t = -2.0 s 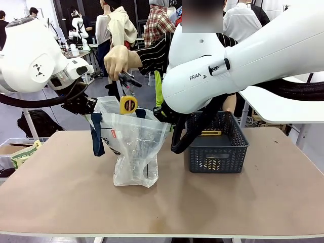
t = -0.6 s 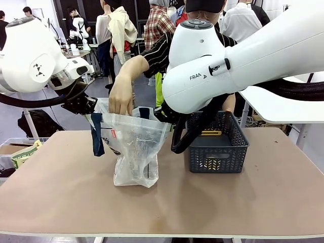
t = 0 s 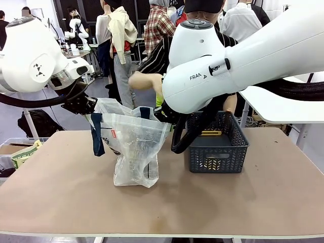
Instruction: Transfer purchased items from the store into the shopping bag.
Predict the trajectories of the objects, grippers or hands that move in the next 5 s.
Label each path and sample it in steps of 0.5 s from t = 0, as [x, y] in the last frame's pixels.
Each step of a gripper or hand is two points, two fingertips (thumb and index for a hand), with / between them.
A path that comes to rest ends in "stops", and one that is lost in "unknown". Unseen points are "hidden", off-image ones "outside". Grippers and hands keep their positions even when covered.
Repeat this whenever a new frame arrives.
dark gray plastic basket: [217, 143] [217, 143] [217, 143] [217, 143] [217, 143] [217, 143] [216, 142] [216, 141] [221, 137] [225, 134] [226, 132]
small tape roll: [212, 163] [212, 163] hidden hidden [147, 92] [139, 122] [132, 146] stops
yellow utility knife: [208, 133] [208, 133] [208, 133] [208, 133] [208, 133] [208, 133] [208, 133] [207, 131] [208, 128] [209, 126] [209, 125]
hand on the left: [138, 86]/[131, 86] [215, 149]/[211, 158] [208, 128]/[204, 134] [196, 107]/[190, 112] [157, 87]/[145, 95] [158, 88]/[148, 96] [165, 93]/[158, 102] [190, 114]/[187, 122] [192, 115]/[190, 123] [194, 115]/[193, 124] [197, 114]/[196, 123]
hand on the right: [225, 113]/[229, 117] [225, 113]/[229, 117] [225, 113]/[229, 117] [225, 113]/[229, 117] [225, 113]/[229, 117] [225, 113]/[229, 117] [224, 113]/[228, 117] [222, 111]/[226, 114] [223, 108]/[227, 111] [224, 105]/[228, 107] [224, 103]/[228, 105]

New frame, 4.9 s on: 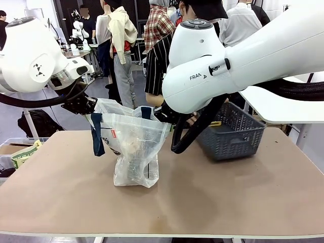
translucent printed shopping bag: [133, 141] [133, 141] [133, 141] [133, 141] [133, 141] [133, 141] [133, 141] [133, 142] [133, 144] [132, 147] [130, 148]
dark gray plastic basket: [228, 131] [220, 137] [217, 139] [217, 139] [217, 139] [217, 139] [217, 139] [218, 134] [234, 110] [251, 94] [265, 91]
yellow utility knife: [210, 124] [207, 129] [206, 131] hidden hidden [144, 118] [132, 153] [137, 157] [140, 158] hidden hidden
hand on the left: [195, 115]/[195, 125] [201, 110]/[198, 119] [207, 120]/[203, 127] [208, 121]/[203, 126] [190, 107]/[185, 111] [144, 91]/[138, 96] [158, 96]/[153, 102] [187, 112]/[185, 121] [205, 99]/[206, 105] [227, 85]/[235, 90] [246, 82]/[256, 87]
hand on the right: [224, 102]/[228, 104] [222, 107]/[226, 109] [221, 109]/[226, 111] [222, 109]/[227, 112] [222, 109]/[227, 112] [222, 109]/[227, 112] [221, 109]/[226, 112] [219, 104]/[223, 106] outside [223, 79]/[230, 80] [234, 78]/[240, 79]
robot's left gripper: [91, 120]/[91, 120] [91, 120]/[91, 120] [91, 120]/[91, 120] [91, 120]/[91, 120] [91, 120]/[91, 120] [91, 120]/[91, 120] [91, 120]/[91, 120] [97, 121]/[97, 121] [108, 123]/[108, 123] [115, 120]/[115, 120] [123, 116]/[123, 117]
robot's right gripper: [169, 130]/[168, 130] [169, 130]/[168, 130] [169, 130]/[168, 130] [169, 130]/[168, 130] [169, 130]/[168, 130] [169, 130]/[168, 130] [169, 130]/[168, 130] [164, 128]/[164, 128] [156, 126]/[156, 126] [145, 123]/[145, 123] [137, 122]/[137, 122]

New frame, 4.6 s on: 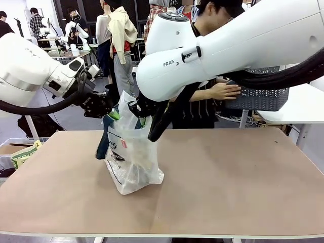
translucent printed shopping bag: [132, 148] [130, 148] [129, 148] [127, 148] [127, 148] [126, 148] stops
dark gray plastic basket: [255, 91] [267, 91] [280, 91] [292, 91] stops
hand on the left: [232, 83]/[241, 88] [250, 82]/[259, 87] [267, 82]/[278, 86] [285, 82]/[296, 85] [283, 84]/[294, 87] [281, 86]/[293, 90] [282, 86]/[294, 90] [282, 86]/[294, 90] [283, 83]/[294, 89] [287, 73]/[297, 74] [268, 71]/[273, 74]
hand on the right: [223, 79]/[230, 80] [236, 78]/[243, 79] [250, 77]/[256, 78] [263, 75]/[269, 77] [264, 77]/[269, 80] [264, 78]/[269, 83] [264, 78]/[270, 83] [264, 78]/[270, 83] [265, 77]/[270, 82] [266, 74]/[270, 76] outside
robot's left gripper: [117, 119]/[117, 119] [123, 116]/[123, 116] [128, 117]/[128, 117] [128, 117]/[128, 117] [130, 111]/[127, 118] [130, 110]/[127, 118] [129, 110]/[127, 117] [129, 110]/[127, 117] [131, 114]/[128, 118] [132, 117]/[132, 118] [132, 117]/[132, 117]
robot's right gripper: [143, 123]/[143, 123] [136, 122]/[135, 122] [129, 123]/[129, 123] [124, 124]/[123, 124] [121, 123]/[121, 123] [120, 123]/[120, 123] [113, 119]/[113, 120] stops

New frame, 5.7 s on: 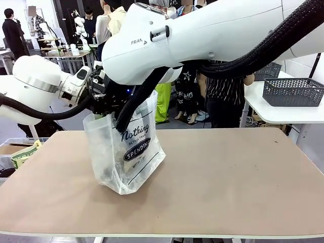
translucent printed shopping bag: [125, 146] [123, 147] [121, 145] [120, 141] [119, 138] [108, 127] [72, 116] [55, 129] [39, 143] [35, 145] [34, 145]
dark gray plastic basket: [262, 71] [274, 74] [280, 80] [282, 85] [283, 87] stops
hand on the left: outside [261, 70]/[264, 72] outside [276, 66]/[284, 69] outside outside outside outside outside outside outside
robot's left gripper: [132, 117]/[132, 118] [130, 119]/[130, 119] [128, 117]/[128, 117] [125, 112]/[125, 112] [123, 110]/[123, 110] [113, 100]/[113, 100] [73, 86]/[73, 86] [43, 108]/[43, 108] [47, 104]/[38, 106] [58, 76]/[39, 83] [121, 84]/[100, 92]
robot's right gripper: [116, 118]/[98, 120] [131, 107]/[106, 108] [148, 104]/[122, 104] [212, 103]/[184, 100] [277, 115]/[245, 112] [283, 120]/[251, 116] stops

